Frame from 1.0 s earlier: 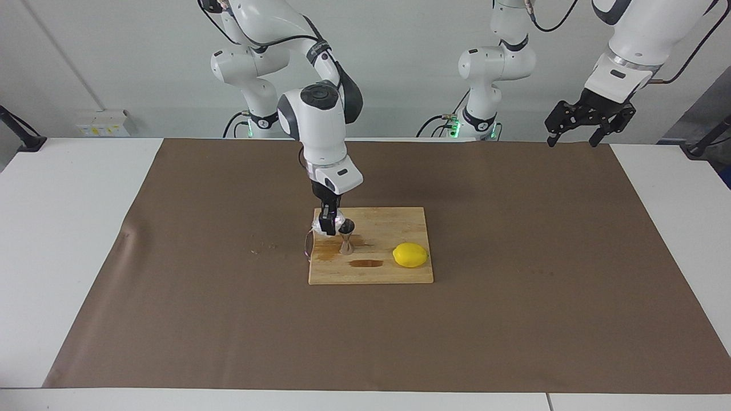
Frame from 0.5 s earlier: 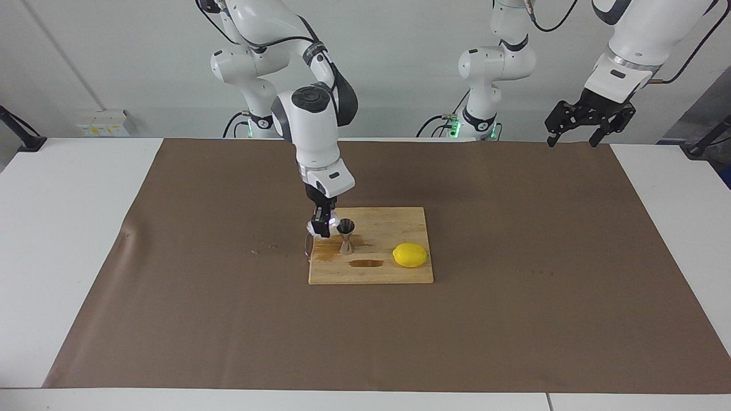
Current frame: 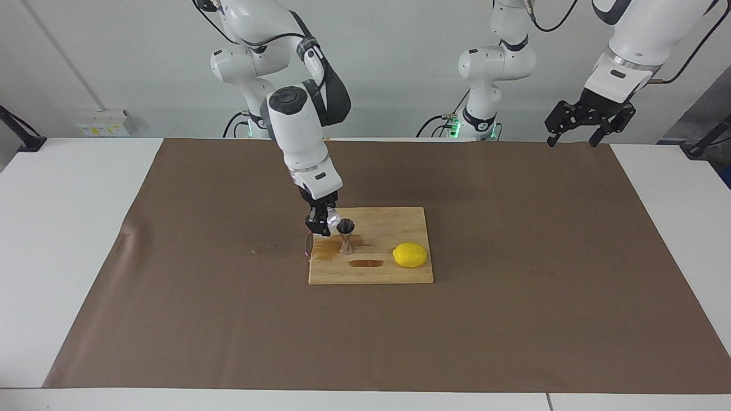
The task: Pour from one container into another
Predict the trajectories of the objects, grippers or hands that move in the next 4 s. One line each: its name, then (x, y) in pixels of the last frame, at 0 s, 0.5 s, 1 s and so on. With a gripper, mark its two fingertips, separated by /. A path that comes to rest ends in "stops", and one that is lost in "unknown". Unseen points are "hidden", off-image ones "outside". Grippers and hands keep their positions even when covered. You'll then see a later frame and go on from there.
small clear glass cup: (326, 221) (301, 228) (263, 236) (250, 239) (247, 243) stops
robot's right gripper: (326, 235)/(332, 221) (303, 243)/(310, 227) (269, 248)/(276, 233) (253, 250)/(260, 236) (248, 256)/(258, 237) (243, 257)/(259, 231) (232, 243)/(254, 216) (202, 211)/(235, 192) (163, 161)/(203, 157)

